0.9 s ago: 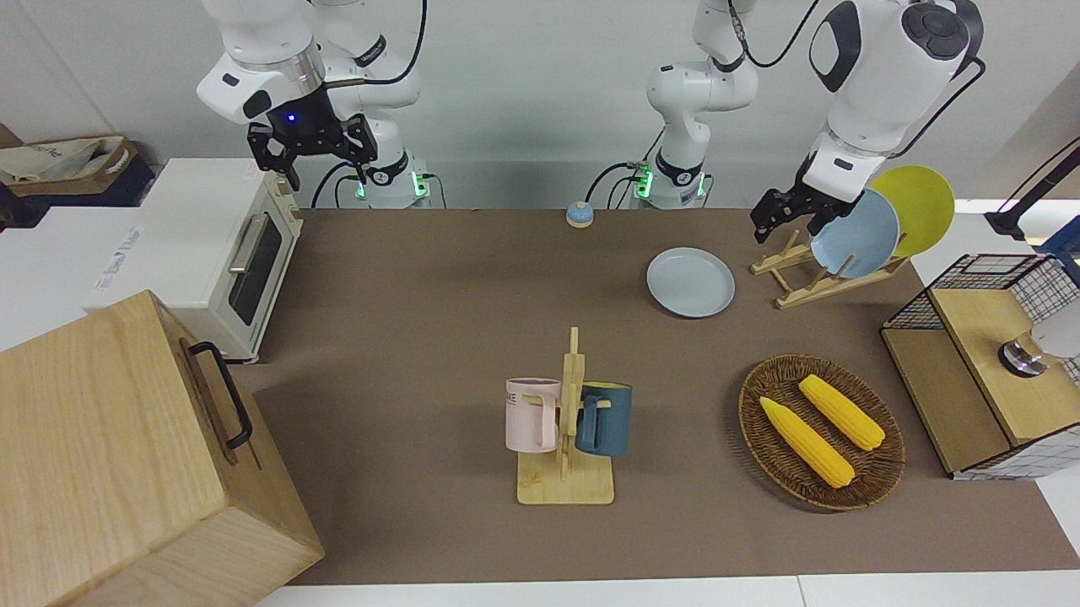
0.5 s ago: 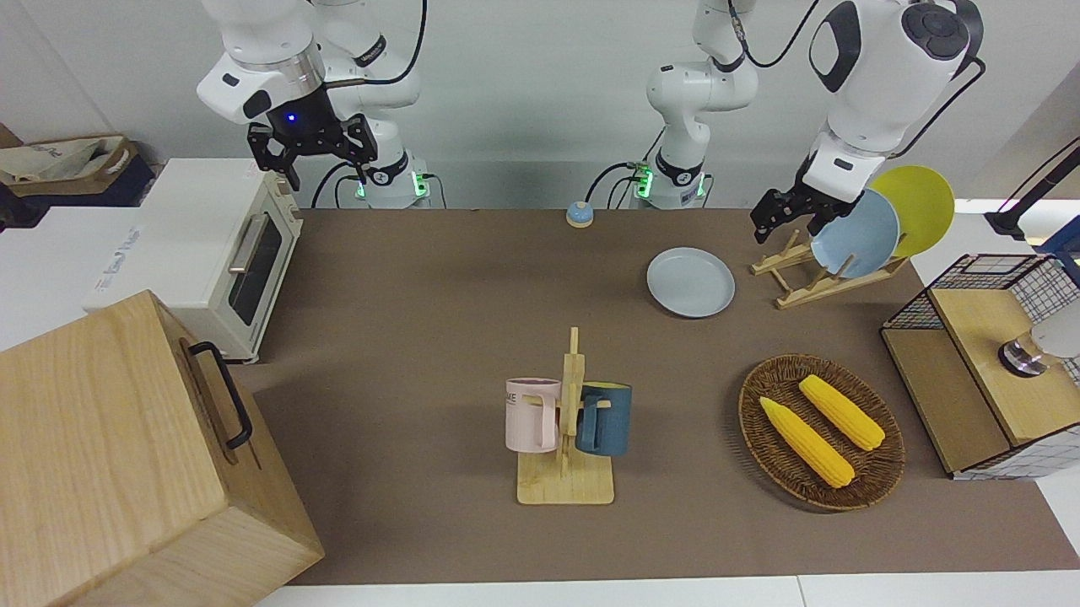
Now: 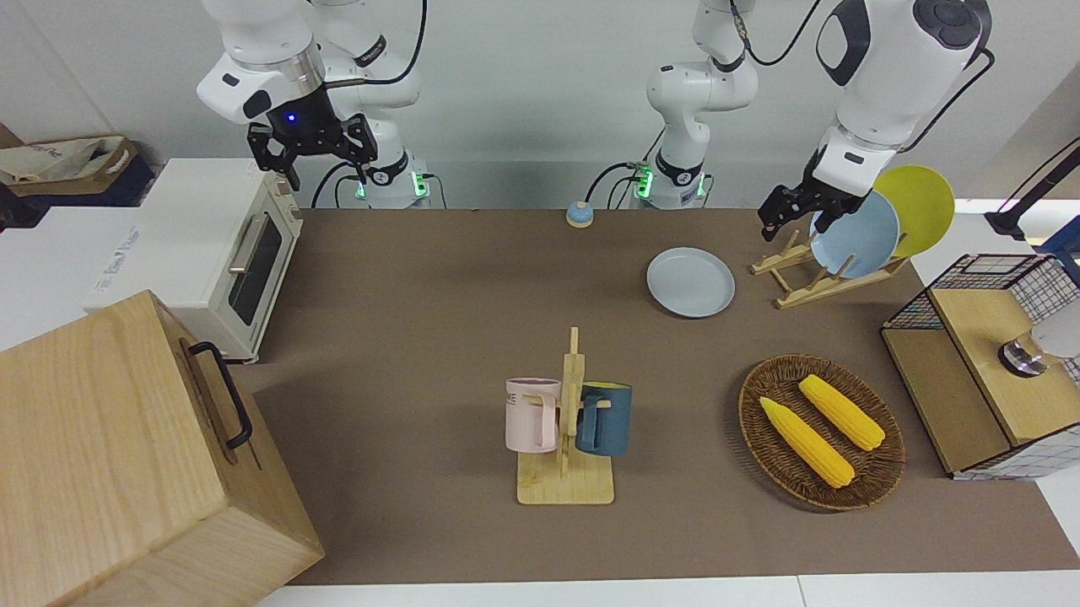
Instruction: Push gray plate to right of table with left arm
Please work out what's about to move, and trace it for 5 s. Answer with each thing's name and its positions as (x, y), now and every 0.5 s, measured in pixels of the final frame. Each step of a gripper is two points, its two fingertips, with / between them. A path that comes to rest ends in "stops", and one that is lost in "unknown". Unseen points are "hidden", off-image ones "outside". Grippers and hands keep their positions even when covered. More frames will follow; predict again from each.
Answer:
robot's left gripper: (768, 237)/(817, 229) (769, 237)/(818, 229) (791, 230)/(839, 224) (761, 252)/(806, 247) (739, 261)/(780, 256) (720, 272)/(759, 269) (718, 278)/(754, 275) (731, 283)/(736, 282) stops

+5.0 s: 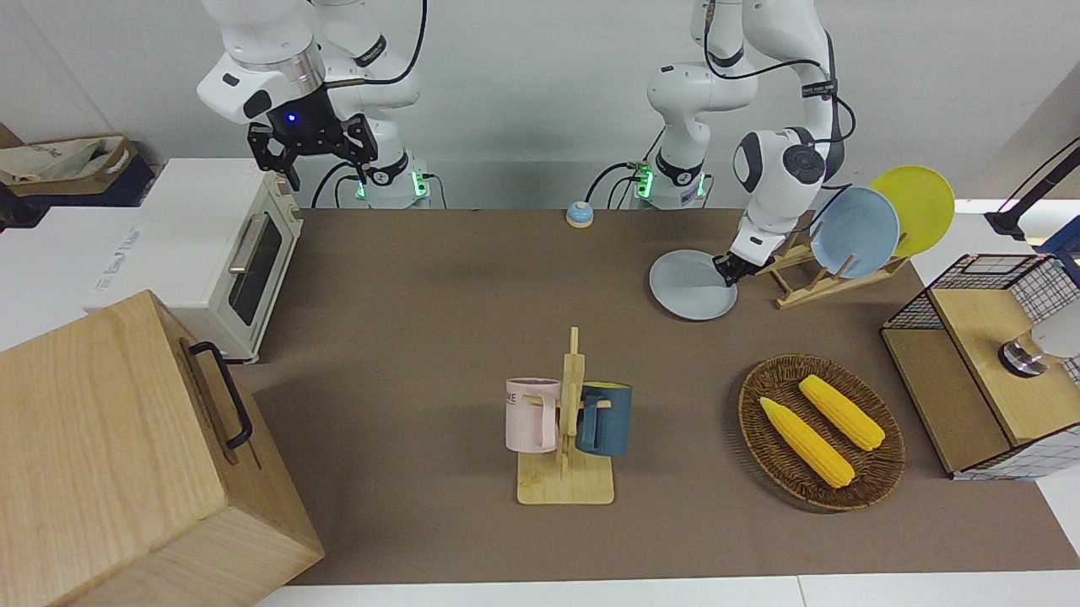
gray plate: (694, 285) (660, 299) (605, 302) (552, 306) (515, 306) (495, 305) stops
robot's left gripper: (727, 284)/(729, 284) (693, 292)/(695, 291) (641, 294)/(643, 293) (583, 295)/(585, 294) (548, 292)/(550, 291) (529, 289)/(530, 289) (523, 294)/(545, 285) (523, 291)/(561, 277) (573, 277)/(617, 267) (671, 252)/(718, 241) (737, 237)/(785, 227)

